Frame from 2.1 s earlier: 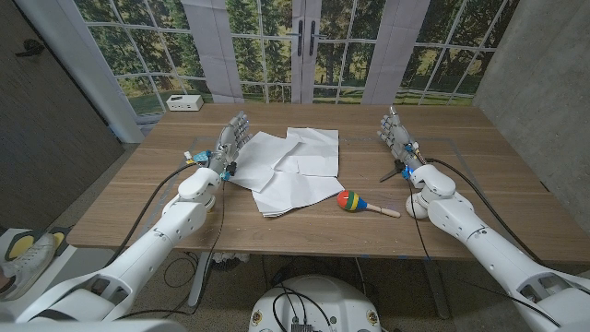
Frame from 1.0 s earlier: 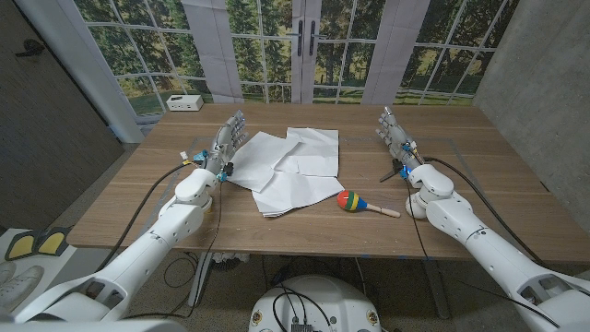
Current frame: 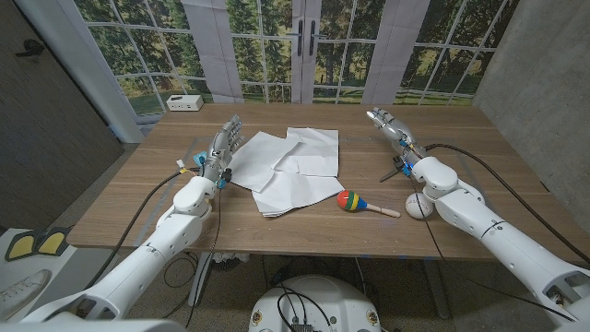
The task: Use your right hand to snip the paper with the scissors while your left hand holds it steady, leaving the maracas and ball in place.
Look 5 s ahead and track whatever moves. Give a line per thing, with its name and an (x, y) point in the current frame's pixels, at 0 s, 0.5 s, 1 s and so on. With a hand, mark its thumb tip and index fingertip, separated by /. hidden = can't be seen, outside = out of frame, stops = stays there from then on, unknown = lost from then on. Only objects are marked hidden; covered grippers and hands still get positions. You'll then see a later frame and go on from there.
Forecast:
right robot hand: (368, 113)/(373, 109) (362, 116)/(370, 108) (360, 121)/(367, 106) (361, 125)/(368, 104) (365, 125)/(372, 101) (367, 127)/(372, 101) (366, 128)/(371, 100) (367, 129)/(370, 100) (370, 131)/(370, 101) (375, 133)/(372, 101) (379, 134)/(372, 102)

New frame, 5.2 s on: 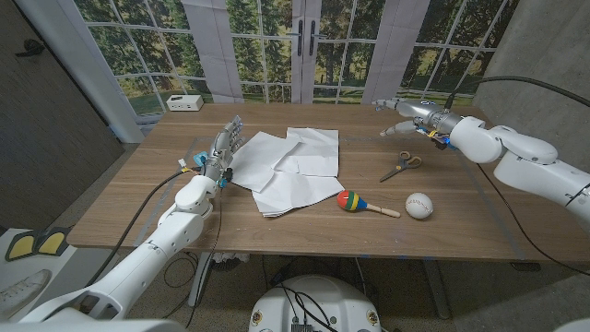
right robot hand: (381, 135)/(372, 102) (382, 138)/(370, 108) (384, 141)/(370, 113) (386, 144)/(372, 117) (388, 147)/(374, 121) (391, 151)/(376, 125) (393, 155)/(378, 129) (395, 158)/(379, 132) (398, 161)/(379, 135) (400, 164)/(380, 138) (401, 166)/(380, 141)

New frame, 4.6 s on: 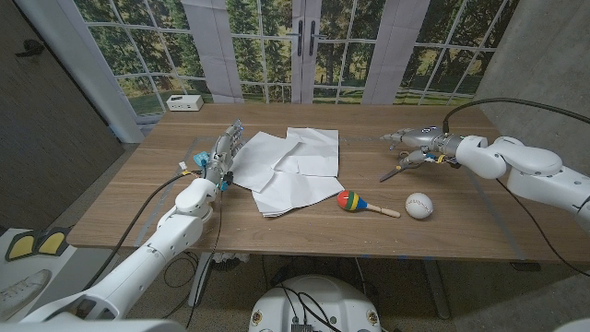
right robot hand: (400, 164)/(380, 138) (401, 166)/(380, 141) (403, 167)/(381, 144) (404, 168)/(383, 147) (405, 169)/(383, 148) (404, 169)/(382, 148) (404, 170)/(381, 149) stops

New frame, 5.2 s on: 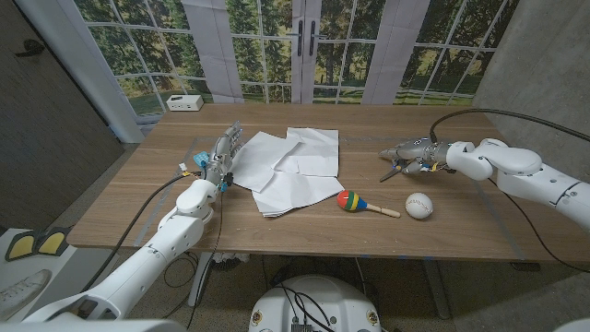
grey and orange scissors: (400, 166) (399, 167) (398, 168) (398, 166) (397, 161) (396, 151) (395, 143) (395, 137) (394, 132) (394, 126) (394, 127)
right robot hand: (403, 172)/(379, 153) (403, 172)/(379, 155) (402, 172)/(377, 155) (402, 170)/(378, 152) (402, 166)/(379, 148) (400, 159)/(381, 138) (398, 150)/(382, 128) (397, 144)/(384, 120) (396, 139)/(386, 112) (395, 133)/(388, 104) (394, 132)/(390, 105)

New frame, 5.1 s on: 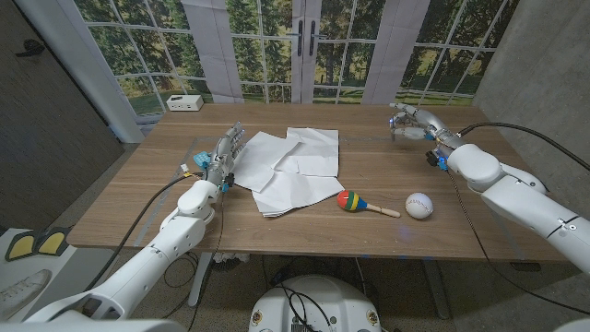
grey and orange scissors: (394, 127) (391, 129) (386, 128) (382, 130) (379, 130) (376, 130) (374, 129) stops
left robot hand: (239, 123)/(242, 126) (240, 121)/(243, 125) (241, 120)/(245, 125) (242, 121)/(246, 125) (242, 122)/(246, 126) (242, 123)/(246, 127) (243, 122)/(247, 127) (243, 120)/(247, 125) (242, 118)/(247, 122) (242, 110)/(248, 114) (246, 105)/(251, 106)
right robot hand: (394, 132)/(390, 105) (391, 131)/(392, 106) (388, 130)/(392, 107) (385, 131)/(388, 112) (383, 132)/(383, 115) (380, 132)/(378, 118) (377, 131)/(375, 118) (374, 129)/(372, 116) stops

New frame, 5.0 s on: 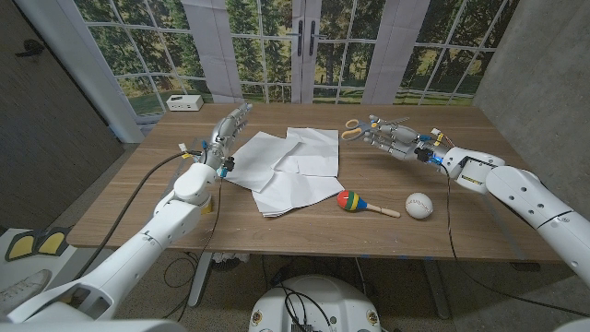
grey and orange scissors: (370, 127) (368, 127) (365, 128) (363, 127) (361, 127) (360, 126) (359, 124) (358, 123) (356, 122) stops
left robot hand: (246, 104)/(252, 105) (249, 102)/(254, 100) (254, 103)/(257, 99) (260, 103)/(260, 96) (267, 105)/(265, 94) (273, 108)/(272, 93) (281, 109)/(281, 94) (287, 110)/(289, 96) (292, 112)/(294, 97) (297, 113)/(299, 98) (300, 114)/(302, 99)
right robot hand: (372, 129)/(370, 116) (370, 130)/(368, 116) (368, 130)/(365, 116) (366, 129)/(363, 115) (364, 128)/(362, 115) (363, 127)/(361, 114) (362, 126)/(360, 113) (362, 125)/(358, 112) (360, 124)/(356, 111) stops

